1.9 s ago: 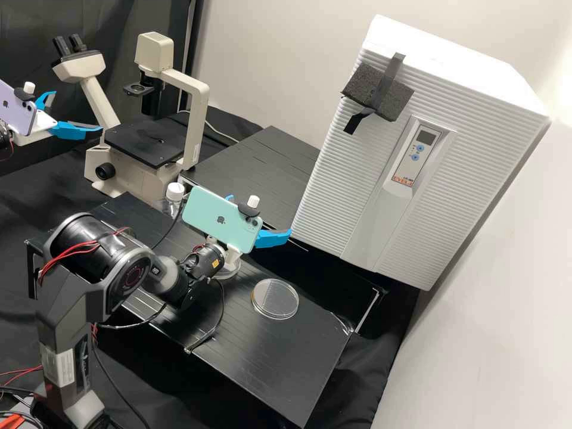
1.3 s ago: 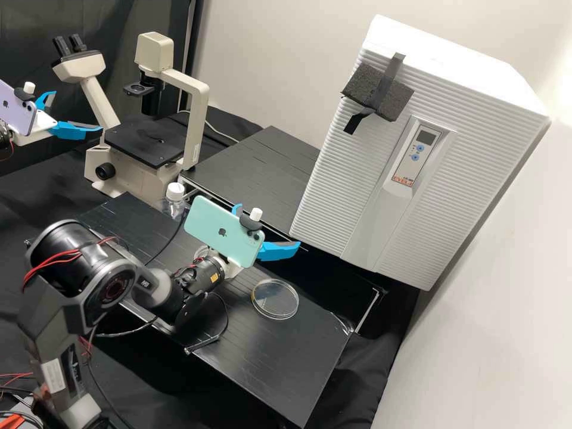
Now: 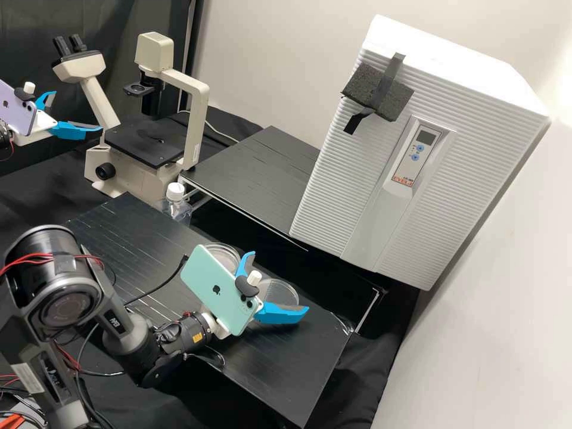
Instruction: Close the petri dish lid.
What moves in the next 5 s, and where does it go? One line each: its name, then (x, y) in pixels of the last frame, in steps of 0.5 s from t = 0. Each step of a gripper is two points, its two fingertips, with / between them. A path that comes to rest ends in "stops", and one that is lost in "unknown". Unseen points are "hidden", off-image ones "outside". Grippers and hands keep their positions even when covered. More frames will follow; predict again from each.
robot's right gripper: (302, 312)/(254, 260) (303, 321)/(256, 267) (300, 323)/(253, 271) (303, 324)/(256, 275) (304, 324)/(257, 275) (296, 310)/(271, 284) (295, 308)/(269, 283) (294, 307)/(267, 282) (293, 305)/(265, 281) (301, 316)/(251, 273) (291, 313)/(239, 265)

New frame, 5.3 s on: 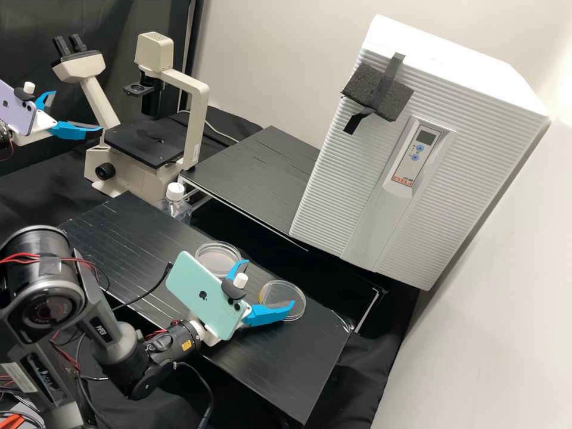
clear petri dish lid: (282, 300) (283, 300) (283, 299) (284, 298) (281, 294) (280, 291) (280, 295) (270, 288) (252, 269) (233, 251) (223, 246)
robot's right gripper: (292, 315)/(240, 266) (292, 327)/(243, 278) (286, 316)/(259, 288) (286, 314)/(259, 287) (286, 314)/(258, 288) (286, 314)/(258, 288) (287, 317)/(260, 289) (275, 280)/(244, 253) (240, 243)/(205, 225) (242, 250)/(208, 233) (233, 245)/(198, 233)

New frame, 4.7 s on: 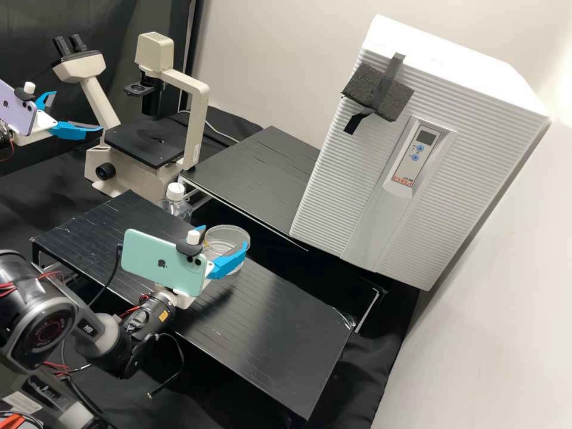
clear petri dish lid: (226, 244) (220, 247) (222, 252) stops
robot's right gripper: (240, 249)/(206, 234) (234, 247)/(198, 235) (238, 254)/(204, 240) (254, 267)/(191, 242) (256, 272)/(192, 246) (260, 267)/(194, 235) (266, 270)/(210, 228) (274, 284)/(222, 243) (279, 291)/(231, 251) (270, 283)/(220, 252) (271, 288)/(223, 256)

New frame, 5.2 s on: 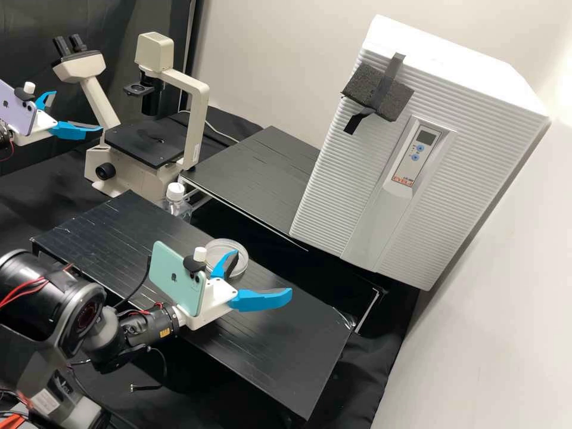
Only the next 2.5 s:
robot's right gripper: (281, 303)/(236, 267) (277, 298)/(232, 261) (273, 279)/(224, 253) (280, 280)/(231, 257) (291, 281)/(240, 255) (294, 296)/(242, 241)

